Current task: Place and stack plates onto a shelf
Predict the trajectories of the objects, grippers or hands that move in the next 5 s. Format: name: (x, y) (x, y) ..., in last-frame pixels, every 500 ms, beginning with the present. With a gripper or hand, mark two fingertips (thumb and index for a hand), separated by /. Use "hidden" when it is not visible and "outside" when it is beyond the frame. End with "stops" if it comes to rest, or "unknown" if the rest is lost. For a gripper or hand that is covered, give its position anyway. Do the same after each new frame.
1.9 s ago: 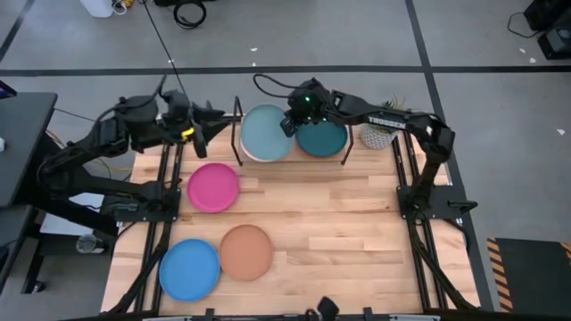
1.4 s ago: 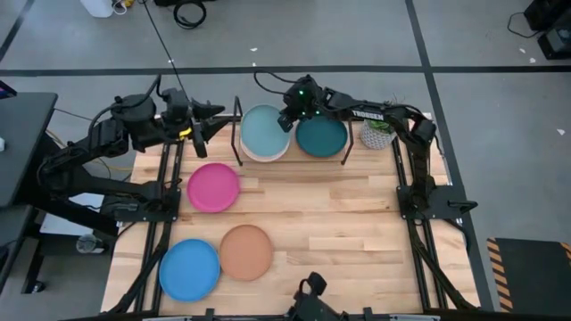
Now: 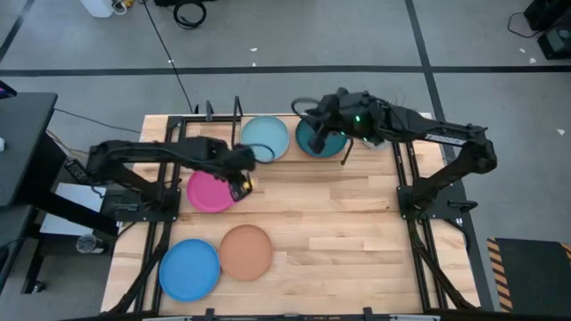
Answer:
bright blue plate: (189, 270) (189, 270) (189, 270) (194, 269) (205, 264) (216, 260) (265, 204) (322, 135) (319, 131) stops
robot's left gripper: (238, 172)/(243, 182) (229, 232)/(226, 242) (213, 238)/(209, 248) (215, 245)/(210, 254) (206, 247)/(206, 247) (210, 238)/(210, 238) (283, 170)/(283, 170) (301, 124)/(301, 124) (292, 115)/(293, 115) (292, 114)/(292, 114) (296, 117)/(296, 117)
robot's right gripper: (301, 116)/(305, 111) (314, 141)/(317, 136) (308, 141)/(311, 136) (307, 140)/(310, 135) (306, 137)/(309, 132) (306, 134)/(309, 129) (307, 133)/(310, 128) (326, 113)/(330, 108) (330, 106)/(334, 101) stops

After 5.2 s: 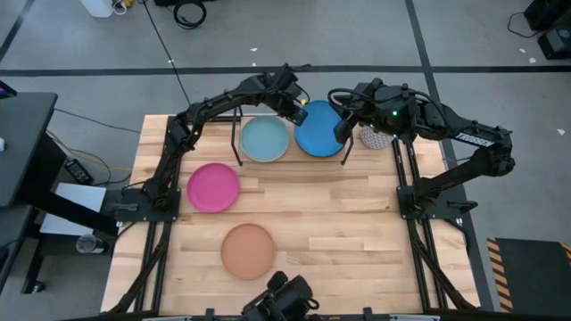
pink plate: (212, 187) (212, 187) (212, 187) (212, 187) (212, 187) (212, 187) (212, 187) (214, 188) (224, 191) (266, 176) (298, 143)
robot's left gripper: (299, 117)/(299, 117) (300, 116)/(302, 118) (291, 133)/(292, 137) (257, 185)/(256, 190) (225, 202)/(226, 207) (224, 199)/(226, 203) (225, 200)/(229, 209) (224, 206)/(225, 209) (225, 218)/(225, 218) (263, 197)/(263, 197) (296, 165)/(296, 165)
robot's right gripper: (329, 103)/(333, 98) (329, 103)/(333, 98) (330, 106)/(334, 101) (326, 113)/(330, 108) (320, 116)/(324, 112) (311, 125)/(315, 120) stops

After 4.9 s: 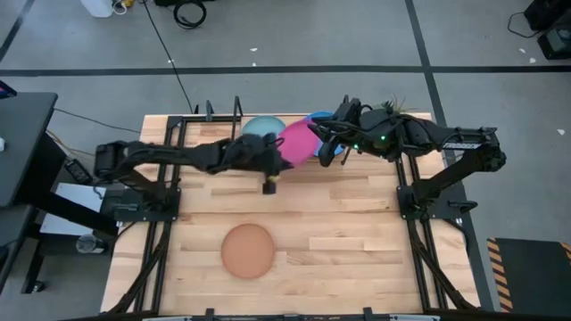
pink plate: (296, 144) (311, 137) (323, 132) stops
terracotta plate: (247, 251) (247, 251) (247, 251) (247, 251) (247, 251) (247, 251) (247, 251) (247, 251) (247, 251) (247, 251) (266, 241)
robot's left gripper: (293, 168)/(293, 168) (311, 147)/(311, 147) (316, 148)/(315, 151) (313, 136)/(314, 146) (296, 162)/(294, 170) (294, 215)/(293, 223) (261, 242)/(263, 250) (243, 235)/(246, 242) (241, 222)/(245, 229) (236, 225)/(238, 230) (252, 219)/(252, 219)
robot's right gripper: (308, 125)/(312, 120) (317, 113)/(321, 108) (320, 110)/(324, 105) (316, 123)/(320, 119) (319, 141)/(322, 137) (321, 170)/(324, 165) (318, 197)/(318, 190) (321, 206)/(322, 199) (316, 211)/(317, 204) stops

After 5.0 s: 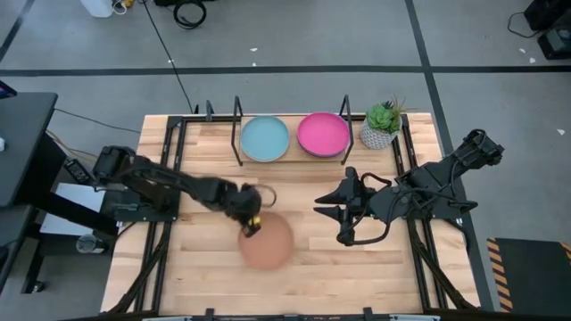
terracotta plate: (266, 241) (285, 161) (277, 149) (268, 137) stops
robot's left gripper: (252, 219)/(252, 219) (268, 144)/(268, 144) (256, 109)/(256, 109) (249, 108)/(249, 108) (250, 111)/(251, 112) (255, 111)/(259, 116) (281, 127)/(282, 133) (281, 162)/(282, 168) (252, 162)/(254, 167) (237, 165)/(238, 167) (229, 169)/(230, 171)
robot's right gripper: (314, 209)/(316, 202) (312, 203)/(313, 196) (307, 185)/(309, 180) (305, 177)/(308, 172) (305, 176)/(307, 170) (308, 175)/(310, 170) (322, 170)/(324, 165) (338, 176)/(339, 173) (353, 171)/(353, 169) (360, 166)/(360, 164) (356, 174)/(356, 173)

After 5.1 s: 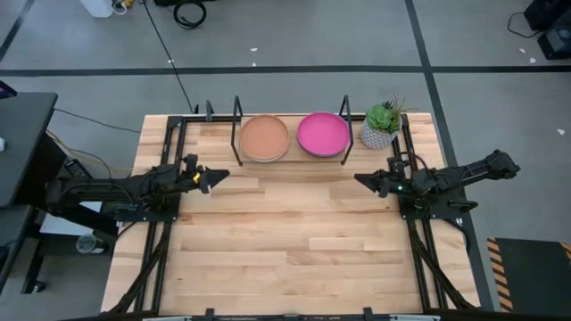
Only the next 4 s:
human hand: outside outside outside outside outside outside outside (1, 259)/(9, 261) (1, 250)/(8, 246)

